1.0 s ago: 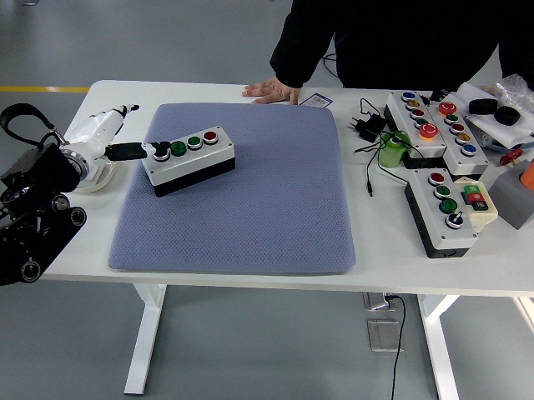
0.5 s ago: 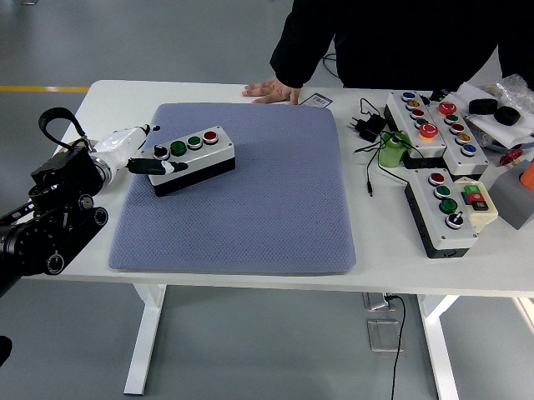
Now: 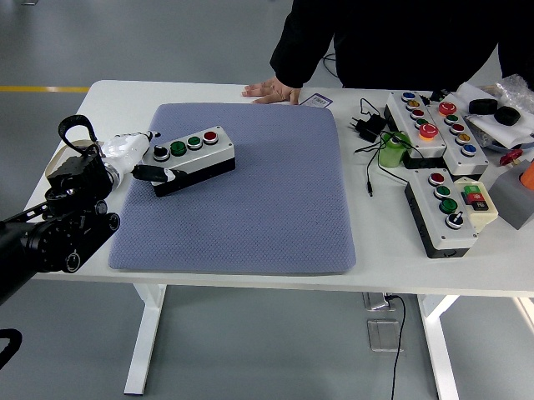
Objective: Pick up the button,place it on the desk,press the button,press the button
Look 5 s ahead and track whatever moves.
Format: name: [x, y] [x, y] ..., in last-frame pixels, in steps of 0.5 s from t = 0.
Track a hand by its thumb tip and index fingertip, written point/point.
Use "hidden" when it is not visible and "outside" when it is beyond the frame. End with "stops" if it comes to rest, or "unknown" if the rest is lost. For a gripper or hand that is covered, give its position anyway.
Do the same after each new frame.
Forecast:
grey four-button control box: [189, 161] [190, 162] [194, 157] [209, 164] [242, 168] [257, 182] [258, 200] [252, 201] stops
white five-fingered robot hand: [186, 174]/[160, 134] [179, 191]/[172, 140] [184, 183]/[176, 135] [197, 190]/[189, 144] [228, 194]/[222, 145] [239, 208]/[239, 157] [236, 223]/[242, 173] [232, 223]/[236, 175] [230, 218]/[233, 160] [239, 173]/[242, 94] [260, 181]/[283, 121]

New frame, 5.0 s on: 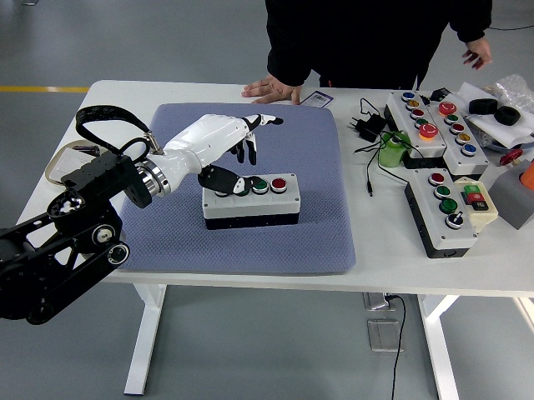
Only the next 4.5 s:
white five-fingered robot hand: [260, 181]/[283, 121] [247, 202]/[268, 173] [241, 208]/[261, 183] [240, 217]/[260, 187] [261, 202]/[280, 176] [269, 205]/[288, 180] [262, 212]/[278, 185] [258, 201]/[273, 172] [257, 141]/[265, 108] [204, 87]/[217, 50]
human hand on the left: [296, 104]/[253, 102] [300, 104]/[254, 102] [302, 97]/[257, 102] [335, 53]/[320, 59] [344, 60]/[336, 66] [364, 52]/[370, 59] outside [376, 24]/[369, 29] [405, 22]/[406, 30] [446, 12]/[450, 19]
human hand on the right: [463, 57]/[476, 69] outside outside outside outside outside [473, 7]/[474, 17] outside outside outside

